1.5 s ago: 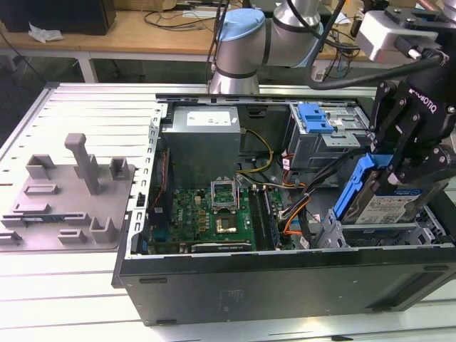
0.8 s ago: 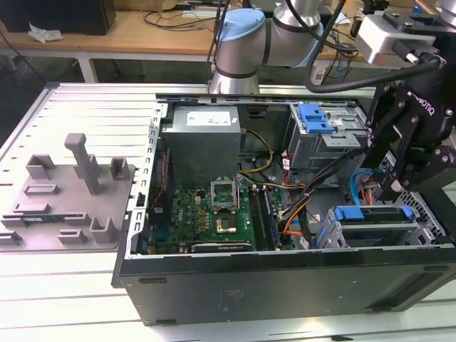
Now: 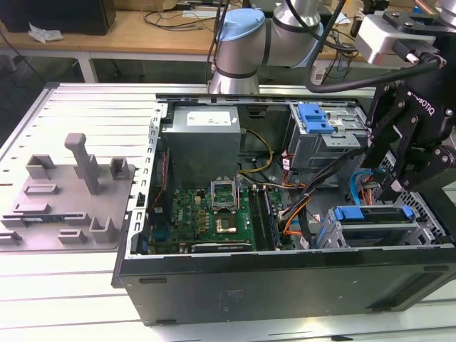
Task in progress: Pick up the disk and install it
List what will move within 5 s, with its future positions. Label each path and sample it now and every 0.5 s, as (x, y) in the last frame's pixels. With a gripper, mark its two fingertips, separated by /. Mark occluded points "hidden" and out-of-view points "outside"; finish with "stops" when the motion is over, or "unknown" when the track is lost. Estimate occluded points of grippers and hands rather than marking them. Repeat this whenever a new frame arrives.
gripper: (368, 166)/(383, 195) (368, 166)/(383, 195) (366, 164)/(381, 192) (363, 161)/(380, 184) (359, 148)/(376, 165) (365, 147)/(381, 164) (362, 146)/(378, 160) (361, 148)/(373, 159) (379, 150)/(390, 159) (390, 156)/(399, 162) (391, 158)/(399, 164)

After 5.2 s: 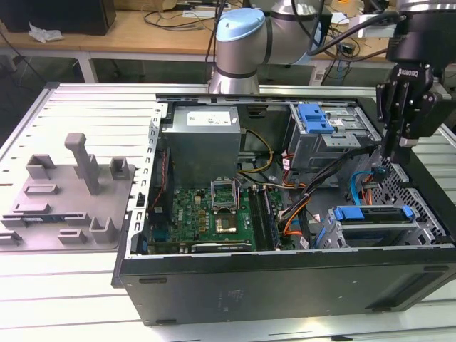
gripper: (388, 155)/(397, 161) (383, 155)/(390, 160) (378, 161)/(385, 166) (377, 164)/(384, 169) (377, 166)/(384, 171) (377, 167)/(384, 172) (377, 167)/(384, 172) (377, 168)/(384, 172) (379, 170)/(381, 171) (382, 174)/(384, 176) (387, 178)/(389, 179)

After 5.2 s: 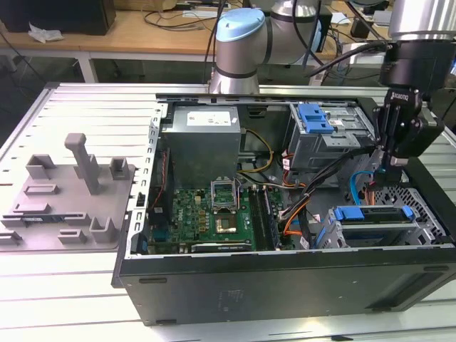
gripper: (387, 177)/(389, 179) (388, 180)/(390, 181) (388, 183)/(390, 185) (387, 183)/(389, 185) (386, 183)/(388, 186) (387, 186)/(389, 189) (390, 186)/(392, 189) (391, 187)/(393, 190) stops

